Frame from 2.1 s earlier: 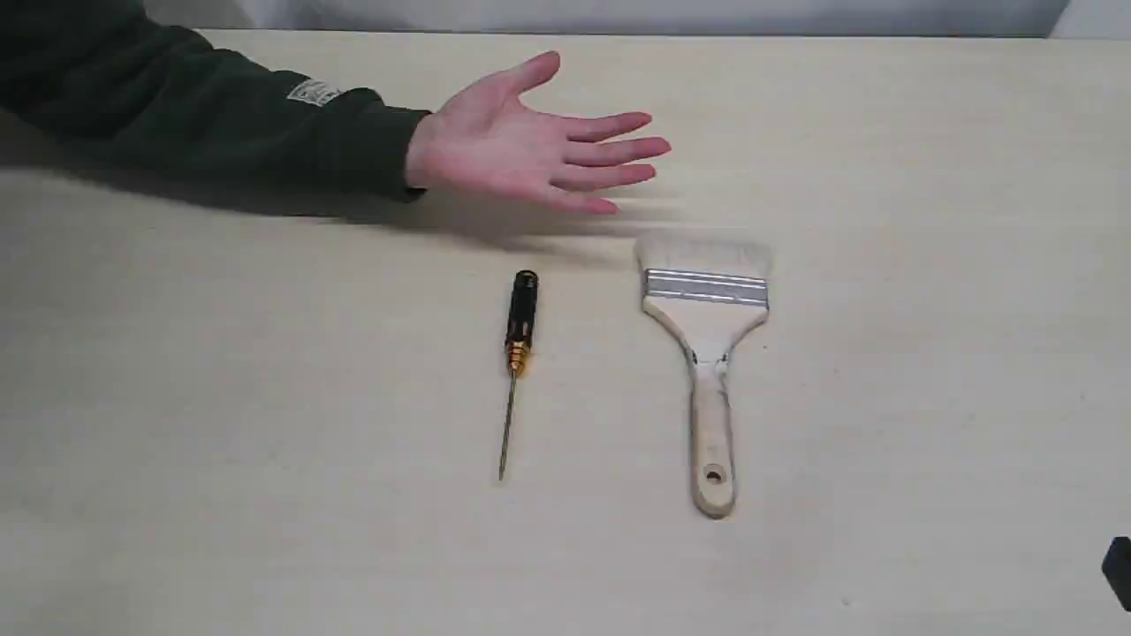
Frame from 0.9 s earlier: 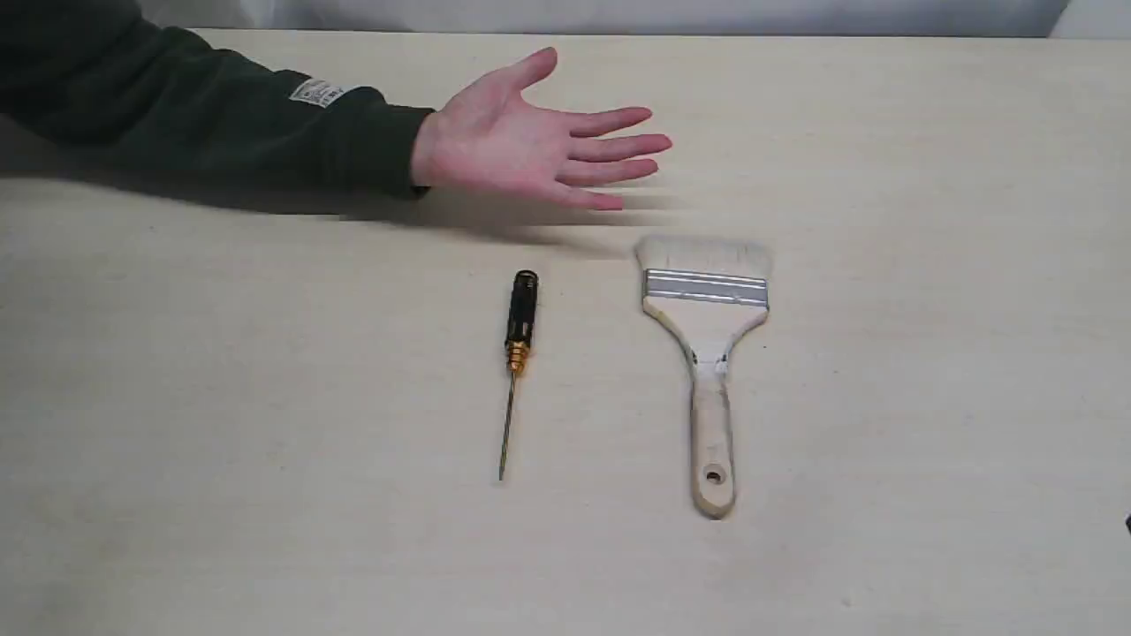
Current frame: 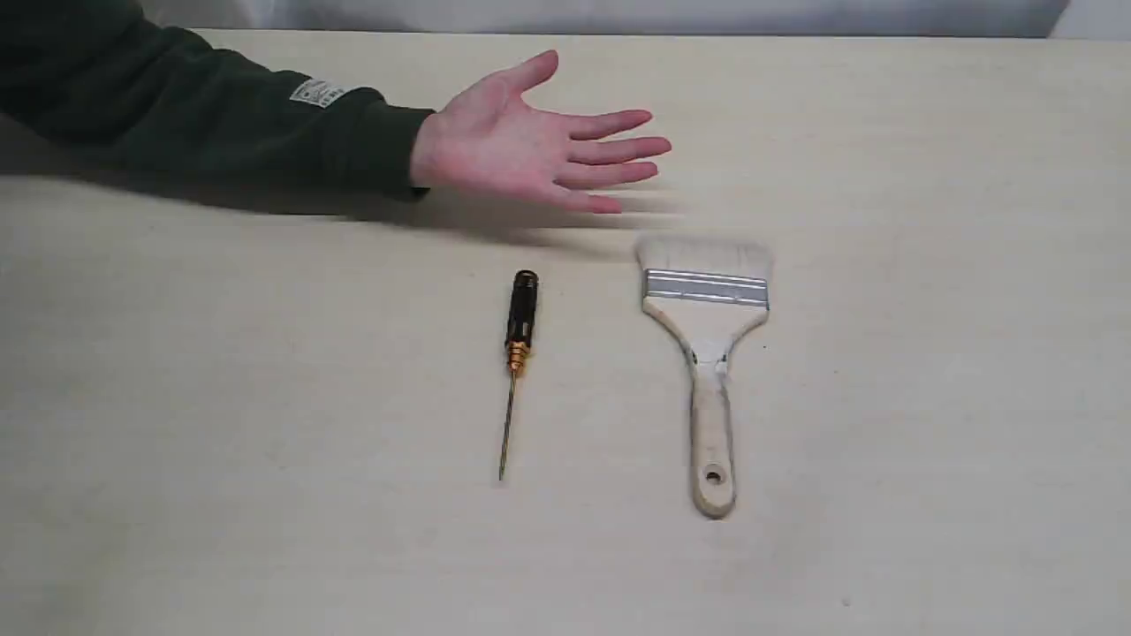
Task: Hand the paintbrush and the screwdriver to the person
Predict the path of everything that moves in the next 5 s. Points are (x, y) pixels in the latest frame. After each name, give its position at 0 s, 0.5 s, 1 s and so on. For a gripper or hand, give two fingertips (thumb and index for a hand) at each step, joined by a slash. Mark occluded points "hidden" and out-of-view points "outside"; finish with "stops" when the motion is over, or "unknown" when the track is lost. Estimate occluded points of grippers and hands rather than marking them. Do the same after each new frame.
wide paintbrush with wooden handle: (707, 353) (707, 353) (707, 353) (707, 353) (707, 353) (707, 353) (707, 353) (707, 353) (705, 353) (702, 347) (698, 302)
person's hand: (553, 55)/(649, 117) (537, 32)/(636, 81) (520, 25)/(619, 73) (535, 37)/(632, 93) (538, 45)/(633, 104) stops
robot's right gripper: outside outside outside outside outside (750, 157)/(756, 156) (681, 296)/(753, 284) (663, 354)/(748, 350) (658, 387)/(741, 387) (695, 385)/(733, 382) (701, 338)/(739, 332)

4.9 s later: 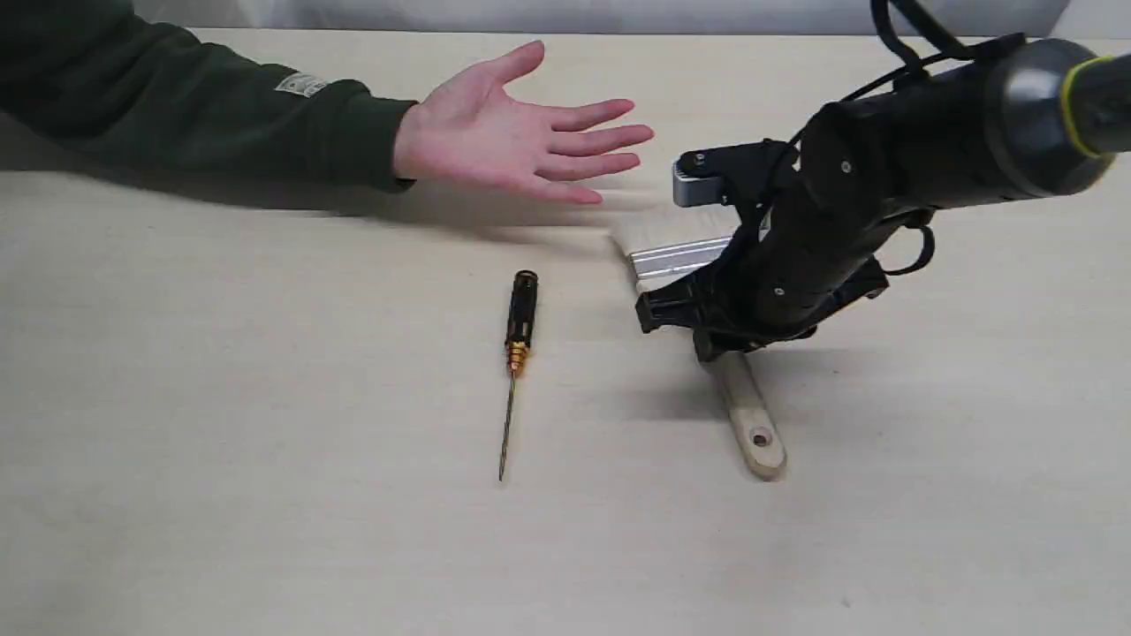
wide paintbrush with wooden handle: (709, 322) (656, 225) (603, 128) (550, 32) (529, 85) (525, 100) hidden hidden hidden hidden hidden
person's hand: (539, 46)/(631, 104) (538, 49)/(631, 107) (537, 53)/(631, 110) (535, 57)/(631, 113) (534, 58)/(631, 112) (529, 58)/(628, 110) outside outside outside (558, 9)/(650, 64) (560, 27)/(653, 82)
robot's right gripper: (696, 349)/(732, 343) (734, 241)/(776, 236) (685, 80)/(727, 77) (525, 58)/(564, 52) (518, 136)/(553, 129) (500, 77)/(575, 62) (563, 188)/(641, 171) (508, 317)/(586, 294) (469, 332)/(545, 316) (485, 337)/(559, 322) (495, 348)/(555, 335)

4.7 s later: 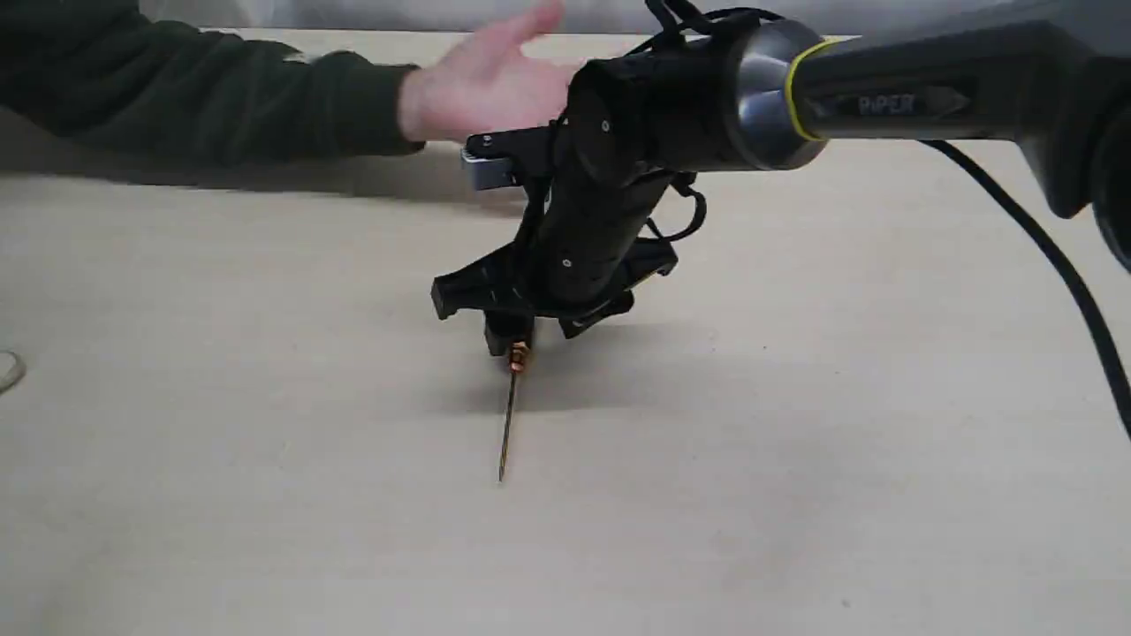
black and gold screwdriver: (518, 360) (544, 353) (565, 348) (566, 268) (569, 166) (562, 99) (542, 87) (525, 78) hidden hidden hidden
person's hand: (558, 9)/(650, 64) (561, 38)/(654, 95) (561, 65)/(655, 123) (553, 71)/(648, 124) (547, 73)/(643, 123) (537, 65)/(622, 110) (525, 43)/(577, 81) (514, 25)/(541, 58) outside outside outside
robot's right gripper: (487, 346)/(561, 330) (501, 347)/(553, 333) (538, 342)/(562, 331) (501, 253)/(528, 242) (512, 93)/(540, 81) (555, 112)/(580, 103) (524, 116)/(591, 95) (566, 27)/(621, 10) (709, 6)/(718, 4) (948, 98)/(957, 97) (1107, 202)/(1113, 200)

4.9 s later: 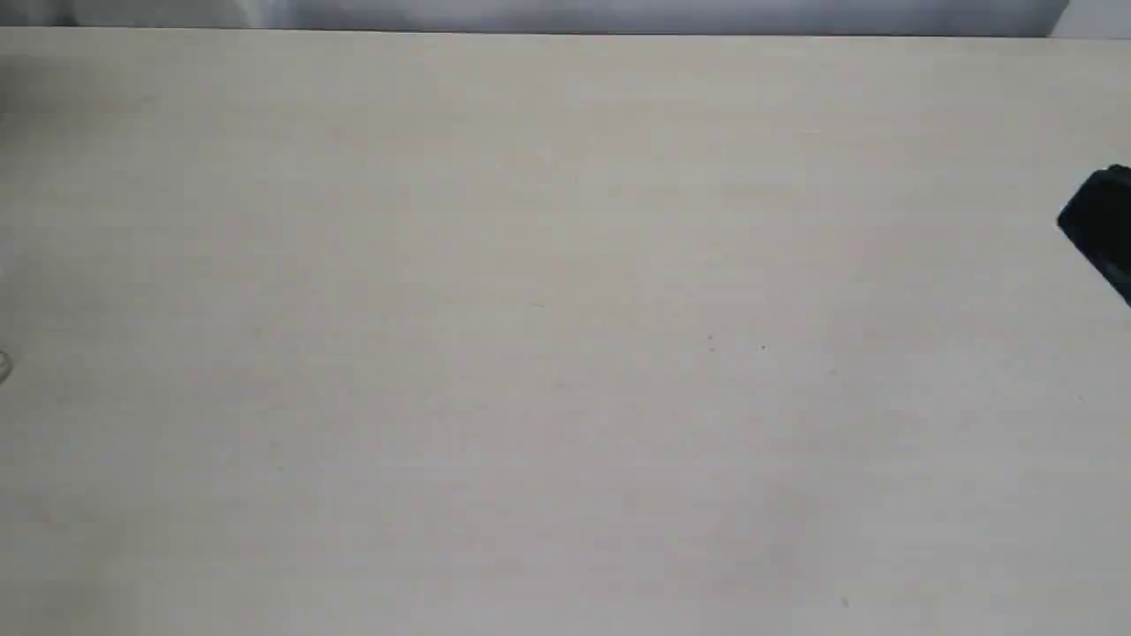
robot's right gripper: (1075, 195)/(1082, 194) (1093, 287)/(1098, 281) (1039, 332)/(1046, 325) (996, 388)/(1003, 383) (996, 390)/(1002, 386) (1025, 397)/(1032, 393) outside outside outside outside outside

